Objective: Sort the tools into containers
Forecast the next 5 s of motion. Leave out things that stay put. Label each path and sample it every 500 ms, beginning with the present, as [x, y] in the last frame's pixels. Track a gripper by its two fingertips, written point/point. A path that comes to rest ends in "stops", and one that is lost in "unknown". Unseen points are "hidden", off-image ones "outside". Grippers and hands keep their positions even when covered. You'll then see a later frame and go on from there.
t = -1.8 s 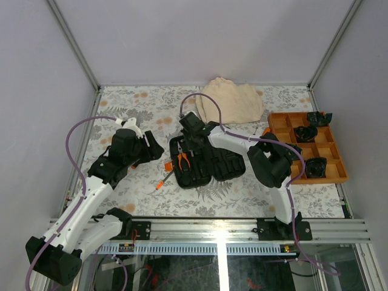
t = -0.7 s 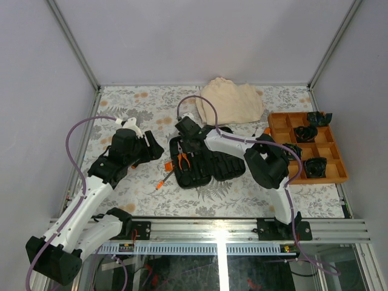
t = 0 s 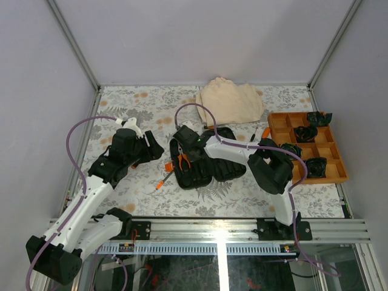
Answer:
robot's left gripper: [150, 151]/[162, 149] [150, 152]/[163, 149] [151, 153]/[164, 150] [161, 161]/[172, 158] [167, 164]/[178, 161] [164, 161]/[175, 158] [163, 164]/[175, 163] [164, 166]/[177, 165] [161, 170]/[172, 168] [156, 182]/[166, 180] [158, 183]/[164, 182]
robot's right gripper: [193, 156]/[194, 156] [214, 147]/[221, 145] [233, 160]/[244, 159] [237, 160]/[247, 160] [240, 166]/[243, 165] [241, 171]/[248, 171] [246, 159]/[257, 160] [249, 151]/[265, 154] [249, 150]/[264, 154] [245, 152]/[259, 155] [245, 155]/[259, 158]

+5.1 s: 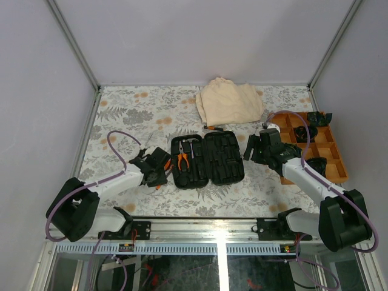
large black-handled screwdriver: [141, 153] [141, 153] [141, 153] [141, 153] [141, 153] [141, 153] [142, 153] [144, 151] [154, 149] [171, 149] [190, 151]
slim gray and orange tool: [164, 178] [161, 176] [153, 172] stops
robot's left gripper: [158, 183]/[163, 182] [158, 181]/[161, 180] [148, 175]/[153, 173] [145, 151]/[156, 146] [135, 151]/[147, 148] [131, 154]/[143, 152] [135, 158]/[143, 156] [141, 157]/[144, 157] [154, 149]/[158, 148] [169, 152]/[172, 151] [192, 153]/[195, 152]
robot's right gripper: [245, 154]/[259, 157] [246, 153]/[260, 156] [247, 153]/[261, 155] [247, 154]/[261, 155] [240, 162]/[254, 162] [238, 165]/[251, 164] [237, 165]/[250, 165] [239, 164]/[252, 164] [240, 158]/[253, 160] [227, 161]/[239, 163] [207, 164]/[216, 163]

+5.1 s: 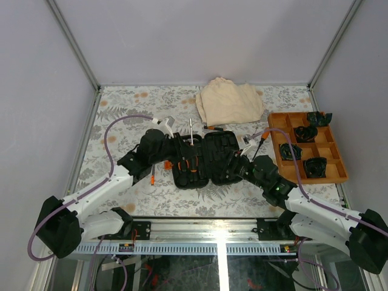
large black-handled screwdriver: [193, 151] [203, 153] [204, 154] [212, 155] [219, 156] [221, 159] [218, 162] [216, 164] stops
robot's left gripper: [193, 153]/[196, 152] [204, 157]/[207, 157] [205, 157]/[208, 156] [196, 157]/[205, 156] [164, 140]/[175, 136] [153, 142]/[165, 140] [151, 147]/[163, 144] stops
robot's right gripper: [206, 164]/[214, 163] [201, 163]/[207, 161] [202, 165]/[205, 164] [210, 166]/[213, 165] [217, 164]/[223, 164] [219, 168]/[224, 168] [216, 173]/[221, 173] [214, 173]/[219, 173] [212, 173]/[221, 173] [213, 162]/[217, 162] [214, 160]/[217, 160]

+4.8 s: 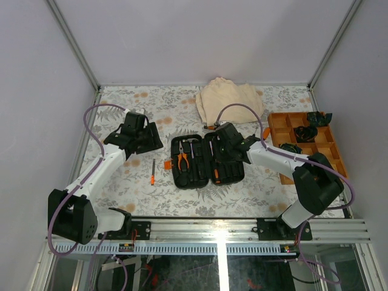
black tool case: [207, 160] [207, 160] [207, 160] [207, 160] [205, 159] [196, 155] [200, 163] [208, 178] [209, 178] [208, 178] [204, 180]
large black-handled screwdriver: [215, 165] [215, 165] [215, 165] [215, 165] [212, 164] [202, 158] [206, 168] [214, 184] [215, 184] [214, 185] [210, 187]
robot's left gripper: [150, 148]/[161, 145] [149, 148]/[161, 145] [150, 148]/[161, 145] [149, 148]/[161, 144] [151, 148]/[161, 144] [153, 148]/[162, 145] [160, 151]/[170, 148] [179, 159]/[188, 158] [176, 165]/[185, 164] [176, 165]/[185, 163] [181, 156]/[190, 155]
robot's right gripper: [214, 159]/[216, 159] [214, 163]/[217, 163] [214, 163]/[215, 163] [215, 165]/[216, 165] [215, 166]/[216, 166] [205, 162]/[206, 162] [208, 170]/[210, 170] [214, 184]/[219, 184] [228, 172]/[237, 172] [242, 182]/[249, 183] [232, 191]/[239, 191]

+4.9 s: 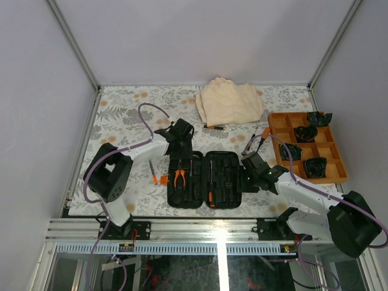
robot's left gripper: [180, 157]/[189, 156] [186, 148]/[196, 147] [185, 147]/[194, 147] [197, 173]/[206, 174] [203, 184]/[209, 185] [204, 184]/[207, 184] [204, 184]/[206, 185] stops
robot's right gripper: [234, 190]/[241, 190] [227, 188]/[235, 188] [236, 174]/[245, 175] [233, 167]/[241, 169] [232, 169]/[238, 170] [231, 170]/[238, 171] [224, 164]/[230, 166] [218, 162]/[223, 163] [216, 163]/[219, 164] [214, 162]/[216, 163] [212, 161]/[214, 162]

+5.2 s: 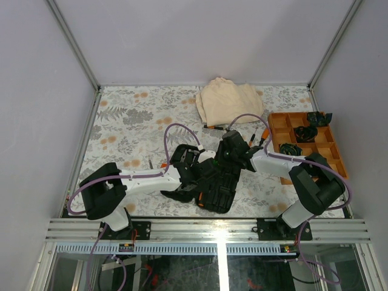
black tool case: [201, 179] [201, 179] [201, 179] [201, 179] [200, 178] [200, 178] [200, 178] [200, 178] [200, 178] [210, 180] [211, 181]
robot's right gripper: [213, 162]/[215, 163] [213, 162]/[214, 163] [213, 163]/[214, 163] [213, 163]/[213, 163] [213, 165]/[214, 165] [212, 164]/[213, 164] [211, 163]/[212, 163] [211, 163]/[212, 163] [211, 162]/[212, 162] [220, 165]/[222, 166] [227, 160]/[233, 161]

